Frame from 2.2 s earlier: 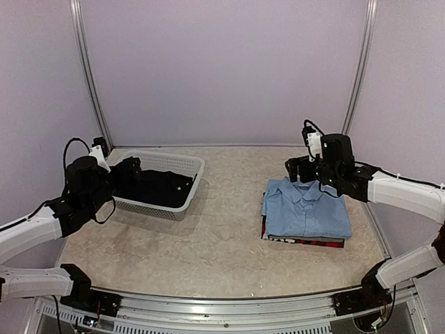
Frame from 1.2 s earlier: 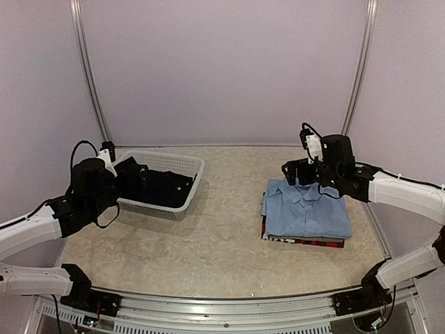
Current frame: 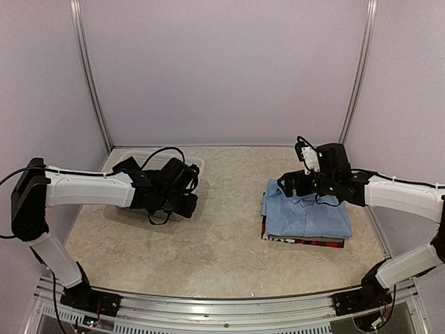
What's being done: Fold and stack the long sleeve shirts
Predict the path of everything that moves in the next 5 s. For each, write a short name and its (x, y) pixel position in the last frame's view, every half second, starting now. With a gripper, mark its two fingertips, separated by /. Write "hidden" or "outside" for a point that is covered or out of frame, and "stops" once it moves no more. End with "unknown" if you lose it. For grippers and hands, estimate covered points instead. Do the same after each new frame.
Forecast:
white plastic basket: (154, 184) (158, 180) (150, 171) (141, 161) (134, 153) stops
black long sleeve shirt: (152, 186) (155, 180) (147, 170) (140, 160) (133, 152) stops
stack of folded shirts with light blue top shirt: (306, 212) (306, 212) (306, 212) (306, 212) (306, 212) (306, 212) (315, 211) (333, 209) stops
robot's left gripper: (186, 202)/(194, 205) (185, 198)/(189, 200) (179, 177)/(183, 178) (168, 162)/(171, 163) (164, 158)/(173, 161) (151, 151)/(175, 156) (146, 124)/(173, 124) (152, 130)/(180, 131) (157, 139)/(184, 141) (162, 144)/(189, 147) (162, 144)/(189, 147)
robot's right gripper: (278, 182)/(302, 177) (278, 184)/(301, 179) (278, 185)/(301, 180) (280, 183)/(303, 178) (276, 193)/(299, 186) (253, 221)/(275, 209) (272, 229)/(291, 215) (293, 219)/(315, 205) (293, 228)/(319, 221) (308, 246)/(334, 246) (310, 236)/(335, 236)

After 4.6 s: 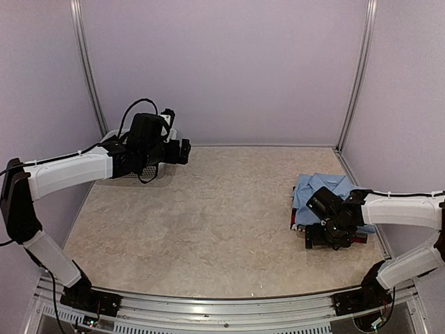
stack of folded shirts with light blue top shirt: (332, 209) (333, 207) (336, 192) (332, 178) (334, 178) (336, 177) stops
robot's left gripper: (163, 144)/(190, 147) (162, 144)/(189, 147) (160, 144)/(188, 147) (157, 145)/(185, 148) (155, 146)/(183, 149) (154, 148)/(182, 151) (151, 150)/(179, 153) (143, 155)/(167, 154) (136, 150)/(156, 147) (128, 160)/(145, 159) (138, 159)/(138, 159)
robot's right gripper: (308, 243)/(334, 243) (313, 235)/(338, 235) (318, 217)/(341, 215) (318, 202)/(341, 197) (331, 204)/(354, 200) (341, 203)/(364, 199) (342, 199)/(365, 195) (303, 191)/(329, 185) (274, 199)/(299, 191) (270, 203)/(294, 194) (268, 207)/(293, 198)

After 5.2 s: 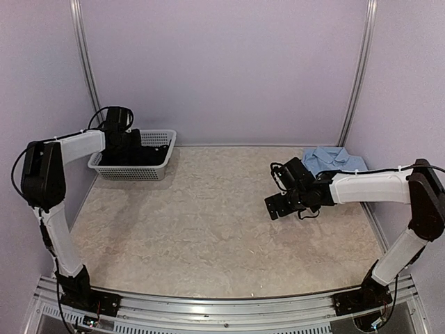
black long sleeve shirt: (133, 154) (143, 127) (177, 158) (193, 192) (195, 195) (193, 196) (201, 196) (224, 201) (231, 210) stops
robot's left gripper: (135, 142)/(135, 142) (153, 53)/(153, 53) (178, 44)/(178, 44) (250, 137)/(250, 137) (251, 140)/(251, 140) (245, 143)/(245, 143) (239, 146)/(241, 145) (211, 164)/(224, 170) (185, 164)/(202, 166) (181, 164)/(198, 165) (176, 159)/(194, 160)
robot's right gripper: (268, 209)/(292, 199) (270, 206)/(294, 197) (274, 180)/(298, 173) (249, 186)/(272, 178) (227, 199)/(252, 189) (219, 183)/(241, 177) (255, 174)/(255, 174) (306, 182)/(306, 182) (291, 218)/(317, 207) (287, 201)/(311, 192) (287, 212)/(293, 208)

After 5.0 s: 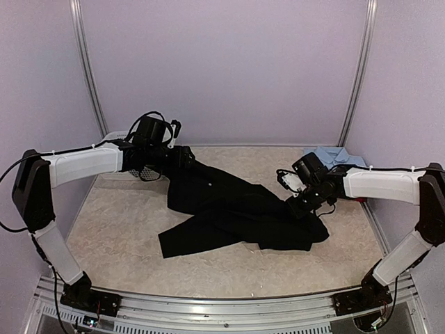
black long sleeve shirt: (233, 213) (232, 212) (231, 212) (230, 212) (230, 212) (229, 211) (228, 186) (226, 143) (224, 141) (219, 166) (229, 206)
robot's left gripper: (176, 159)/(194, 159) (166, 211)/(183, 209) (173, 208)/(189, 209) (168, 197)/(183, 210) (172, 206)/(181, 223) (182, 209)/(184, 211) (176, 176)/(176, 176) (142, 81)/(142, 81) (135, 84)/(135, 84) (129, 106)/(129, 106) (160, 177)/(160, 177)
robot's right gripper: (288, 211)/(291, 209) (291, 214)/(291, 214) (290, 215)/(290, 215) (286, 215)/(286, 215) (285, 213)/(285, 213) (285, 211)/(285, 211) (292, 187)/(292, 187) (292, 100)/(292, 100) (292, 102)/(292, 102) (301, 132)/(301, 132) (288, 188)/(288, 188)

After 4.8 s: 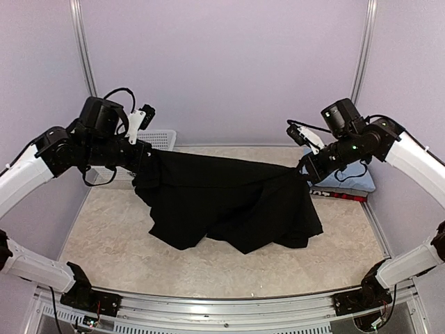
black long sleeve shirt: (226, 201) (235, 216) (233, 215) (232, 214) (231, 214) (232, 215) stops
robot's left gripper: (156, 155)/(156, 155) (172, 193)/(172, 193) (172, 188)/(172, 188) (168, 181)/(168, 181) (167, 180)/(167, 180) (167, 181)/(173, 182) (159, 177)/(177, 181) (172, 188)/(188, 201) (168, 193)/(180, 206) (169, 190)/(182, 202) (174, 188)/(180, 193)
robot's right gripper: (294, 175)/(294, 175) (284, 196)/(284, 196) (288, 212)/(297, 208) (292, 213)/(305, 208) (296, 212)/(297, 211) (297, 204)/(297, 204) (300, 206)/(300, 206) (299, 203)/(299, 203) stops

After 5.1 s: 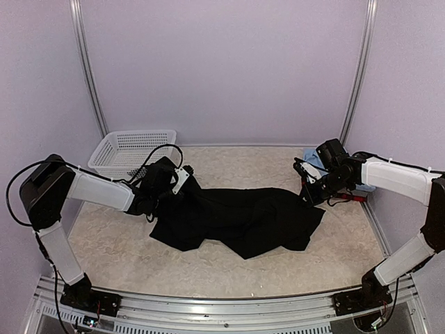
black long sleeve shirt: (234, 216) (231, 208) (222, 178) (215, 162) (214, 156) (229, 162) (221, 165) (217, 177) (215, 174) (211, 186) (222, 201)
robot's left gripper: (177, 190)/(177, 190) (173, 166)/(173, 166) (147, 117)/(147, 117) (94, 88)/(94, 88) (58, 79)/(58, 79) (86, 71)/(86, 71) (73, 60)/(73, 60) (111, 83)/(111, 83) (73, 93)/(73, 93) (136, 96)/(136, 96) (170, 148)/(170, 148)
robot's right gripper: (298, 202)/(298, 202) (298, 195)/(298, 195) (300, 122)/(300, 122) (313, 112)/(313, 112) (349, 102)/(349, 102) (379, 61)/(379, 61) (328, 104)/(328, 104) (323, 113)/(323, 113) (336, 126)/(336, 126) (308, 123)/(308, 123) (281, 166)/(281, 166)

